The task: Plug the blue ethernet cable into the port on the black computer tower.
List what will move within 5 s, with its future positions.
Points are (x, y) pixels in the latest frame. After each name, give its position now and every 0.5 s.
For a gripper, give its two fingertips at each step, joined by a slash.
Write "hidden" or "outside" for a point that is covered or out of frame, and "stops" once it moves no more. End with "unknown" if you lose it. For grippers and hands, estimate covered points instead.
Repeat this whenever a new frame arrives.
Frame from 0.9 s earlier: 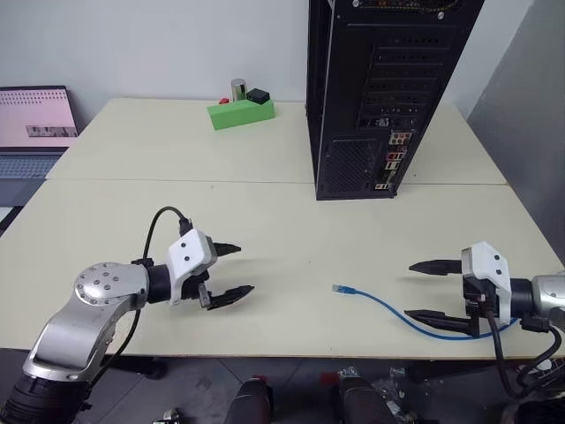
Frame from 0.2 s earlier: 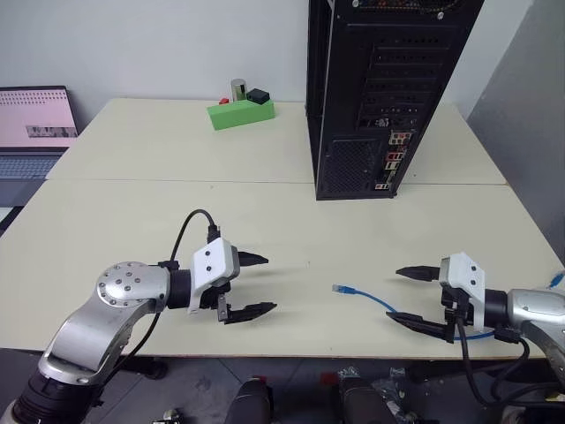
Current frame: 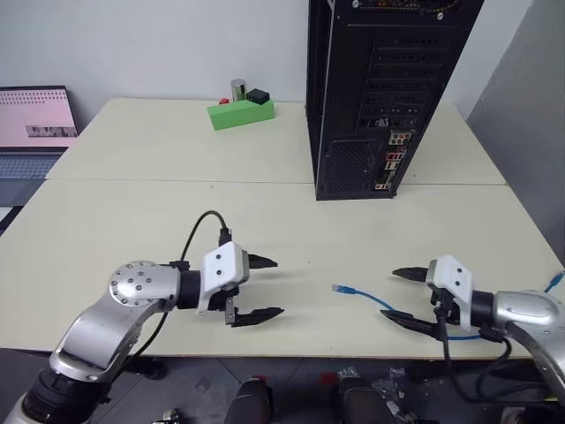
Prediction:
blue ethernet cable: (450, 334) (450, 334) (450, 331) (439, 321) (433, 317) (433, 317) (430, 313) (430, 310) (428, 309) stops
left gripper: (278, 264)/(284, 310) (287, 267)/(291, 313) (289, 266)/(294, 310) (305, 260)/(310, 302) (315, 268)/(317, 293) (317, 276)/(318, 285) (320, 263)/(319, 272) (324, 255)/(319, 264) (323, 252)/(318, 261) (322, 249)/(317, 259) (321, 247)/(316, 257)
right gripper: (392, 272)/(380, 310) (368, 277)/(357, 307) (366, 292)/(365, 296) (351, 284)/(350, 288) (344, 280)/(343, 284) (343, 278)/(343, 284) (360, 260)/(355, 284) (341, 252)/(331, 274) (328, 252)/(324, 262) stops

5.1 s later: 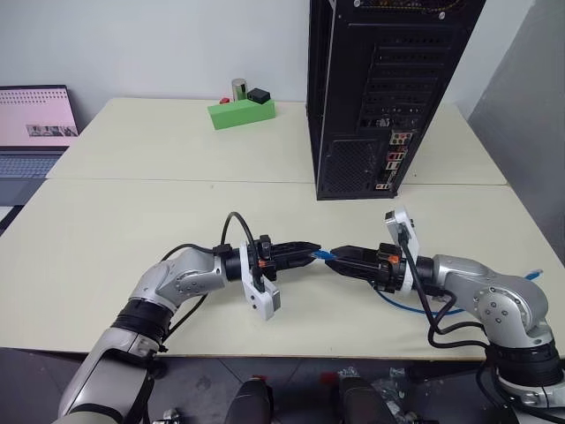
blue ethernet cable: (425, 308) (422, 311) (422, 313) (429, 307) (456, 284) (449, 280) (448, 278) (448, 277) (447, 276) (445, 273) (440, 269)
left gripper: (321, 246)/(316, 257) (321, 245)/(317, 255) (323, 246)/(321, 257) (303, 215)/(316, 253) (316, 183)/(355, 206) (314, 174)/(350, 196) stops
right gripper: (330, 251)/(325, 261) (329, 252)/(326, 258) (330, 252)/(327, 257) (362, 220)/(359, 224) (409, 174)/(405, 178) (400, 170)/(396, 175) (402, 162)/(398, 168) (402, 162)/(398, 167) (400, 160)/(396, 165) (397, 157)/(395, 163) (394, 154)/(391, 160)

